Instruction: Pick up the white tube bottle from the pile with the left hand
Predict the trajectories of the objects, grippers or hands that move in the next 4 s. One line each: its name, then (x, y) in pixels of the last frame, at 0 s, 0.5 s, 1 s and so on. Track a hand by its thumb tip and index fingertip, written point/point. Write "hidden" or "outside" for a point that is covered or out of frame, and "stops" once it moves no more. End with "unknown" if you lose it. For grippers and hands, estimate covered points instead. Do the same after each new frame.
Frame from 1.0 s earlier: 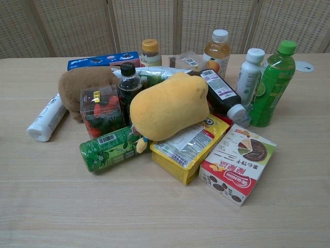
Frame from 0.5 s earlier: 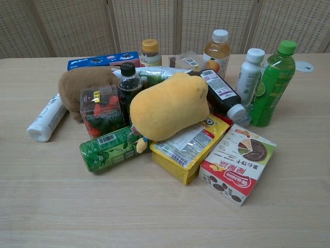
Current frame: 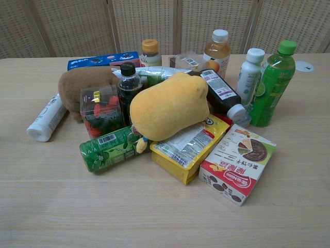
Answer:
white tube bottle: (49, 117) (49, 117) (49, 117) (50, 115) (53, 115) (45, 117) (45, 111) (45, 83) (48, 21)
brown plush toy: (91, 91) (91, 91) (91, 91) (94, 90) (100, 88) (100, 87) (93, 85) (100, 85) (101, 86)
silver and green snack bag: (153, 79) (153, 79) (153, 79) (153, 79) (159, 78) (160, 78) (156, 76) (166, 74) (168, 74)
five-fingered robot hand: outside (0, 122)/(36, 99) (9, 128)/(46, 105) (23, 128)/(58, 106) (28, 130)/(60, 105) (28, 133)/(58, 114) (29, 126)/(58, 107) (31, 91)/(51, 71) outside

